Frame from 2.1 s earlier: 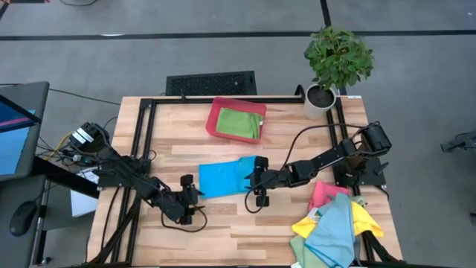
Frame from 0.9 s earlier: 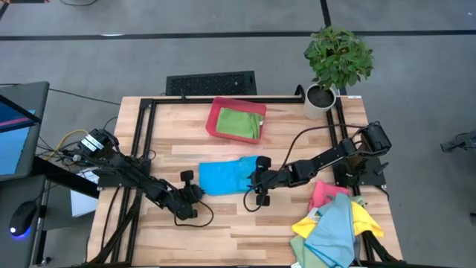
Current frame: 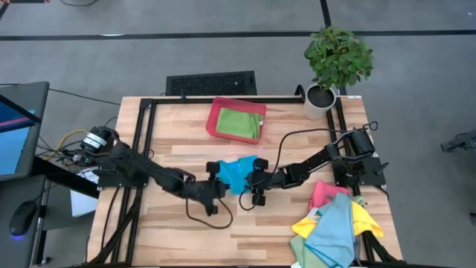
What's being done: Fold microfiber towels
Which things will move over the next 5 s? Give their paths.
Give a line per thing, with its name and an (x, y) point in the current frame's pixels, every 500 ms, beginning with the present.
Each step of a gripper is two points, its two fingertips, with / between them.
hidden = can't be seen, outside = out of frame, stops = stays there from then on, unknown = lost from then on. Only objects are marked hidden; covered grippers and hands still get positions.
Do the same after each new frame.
robot's left gripper: (230, 186)/(230, 186) (238, 186)/(238, 186) (243, 184)/(243, 184) (246, 183)/(246, 183) (246, 182)/(246, 184) (253, 175)/(252, 184) (237, 174)/(237, 183) (235, 178)/(236, 188) stops
robot's right gripper: (245, 187)/(246, 179) (245, 187)/(245, 179) (253, 186)/(254, 177) (256, 185)/(258, 178) (255, 186)/(256, 178) (255, 187)/(257, 178) (249, 188)/(250, 179) (253, 187)/(255, 179) (252, 187)/(254, 181) (250, 188)/(252, 176) (250, 186)/(252, 176)

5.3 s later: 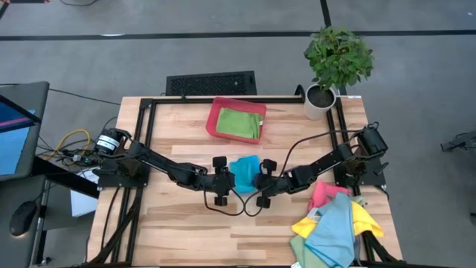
robot's left gripper: (235, 176)/(235, 185) (235, 174)/(236, 183) (237, 175)/(238, 185) (246, 182)/(246, 191) (244, 183)/(244, 192) (248, 180)/(247, 189) (245, 177)/(245, 186) (244, 178)/(243, 187) (243, 178)/(243, 187) (244, 175)/(245, 185) (232, 166)/(236, 176)
robot's right gripper: (252, 183)/(252, 182) (259, 178)/(260, 177) (264, 173)/(268, 166) (259, 176)/(264, 168) (263, 170)/(268, 164) (260, 171)/(264, 165) (254, 185)/(256, 180) (253, 185)/(255, 180) (251, 192)/(252, 187) (258, 176)/(262, 169) (268, 174)/(273, 165)

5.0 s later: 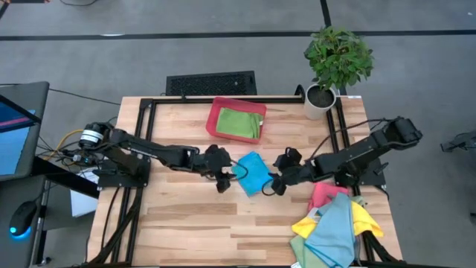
bright blue towel: (252, 173) (252, 173) (253, 173) (253, 173) (253, 172) (254, 170) (254, 176) (252, 178) (249, 178) (249, 168) (249, 153)
robot's left gripper: (232, 166)/(236, 176) (232, 165)/(238, 174) (237, 161)/(242, 171) (235, 157)/(241, 167) (239, 160)/(243, 169) (240, 168)/(240, 169) (239, 176)/(240, 177) (237, 176)/(240, 178) (235, 176)/(240, 181) (238, 172)/(238, 173) (238, 152)/(238, 152)
robot's right gripper: (268, 174)/(273, 165) (269, 175)/(274, 167) (271, 182)/(277, 175) (269, 181)/(276, 174) (269, 181)/(276, 174) (268, 176)/(276, 169) (268, 179)/(276, 174) (264, 183)/(272, 180) (255, 181)/(262, 178) (257, 172)/(257, 172) (257, 147)/(259, 146)

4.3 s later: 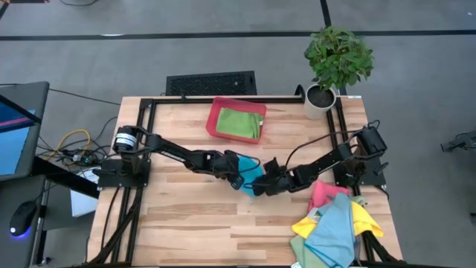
bright blue towel: (248, 175) (249, 159) (247, 145) (244, 131) (241, 118) (242, 116) (244, 116) (245, 117) stops
robot's left gripper: (237, 173)/(238, 175) (239, 165)/(239, 165) (232, 132)/(233, 132) (226, 117)/(226, 117) (228, 115)/(228, 115) (225, 117)/(229, 120) (223, 117)/(229, 122) (219, 113)/(225, 119) (221, 121)/(226, 127) (225, 160)/(226, 169) (226, 178)/(226, 189)
robot's right gripper: (257, 178)/(260, 177) (257, 158)/(258, 158) (252, 127)/(253, 126) (249, 116)/(250, 115) (251, 114)/(252, 113) (251, 114)/(255, 111) (255, 108)/(263, 103) (252, 117)/(258, 112) (255, 105)/(262, 100) (295, 152)/(300, 147) (321, 217)/(325, 212)

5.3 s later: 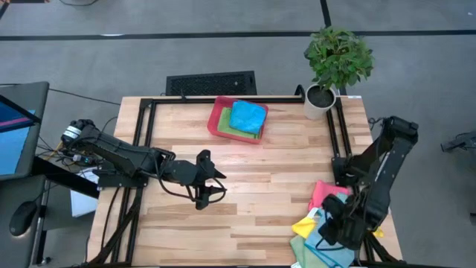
pale blue towel: (333, 232) (333, 232) (333, 232) (324, 226) (299, 211) (275, 195) (259, 179) (253, 170) (250, 165) (249, 161) (248, 158)
robot's left gripper: (227, 177)/(227, 189) (226, 177)/(227, 189) (226, 176)/(227, 187) (225, 175)/(226, 186) (222, 175)/(222, 186) (225, 183)/(224, 195) (234, 183)/(233, 196) (236, 176)/(238, 188) (236, 173)/(239, 185) (236, 170)/(240, 181) (235, 165)/(239, 176)
robot's right gripper: (330, 226)/(335, 221) (343, 215)/(351, 208) (343, 209)/(351, 203) (340, 204)/(341, 204) (293, 186)/(294, 185) (268, 180)/(269, 179) (263, 168)/(263, 166) (256, 160)/(256, 159) (251, 154)/(252, 153) (250, 151)/(251, 150) (247, 144)/(248, 143)

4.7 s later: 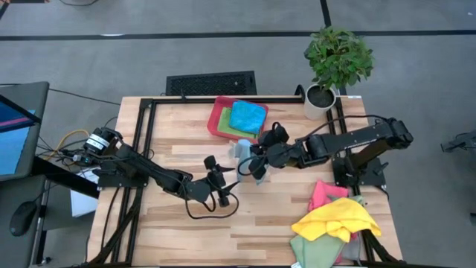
pale blue towel: (249, 159) (247, 157) (246, 154) (244, 150) (242, 148) (240, 146) (242, 147) (241, 157) (240, 166) (242, 177) (225, 176)
robot's left gripper: (235, 169)/(239, 181) (234, 161)/(239, 172) (234, 159)/(239, 170) (236, 156)/(241, 166) (235, 153)/(241, 163) (233, 148)/(240, 158) (238, 151)/(239, 153) (222, 151)/(222, 151) (214, 165)/(214, 165) (211, 181)/(211, 181) (202, 156)/(202, 156)
robot's right gripper: (249, 148)/(250, 146) (246, 144)/(247, 142) (246, 139)/(247, 138) (244, 136)/(245, 135) (242, 133)/(243, 132) (239, 134)/(240, 133) (239, 138)/(240, 136) (260, 146)/(261, 144) (257, 163)/(258, 161) (257, 192)/(259, 186) (252, 196)/(256, 187)

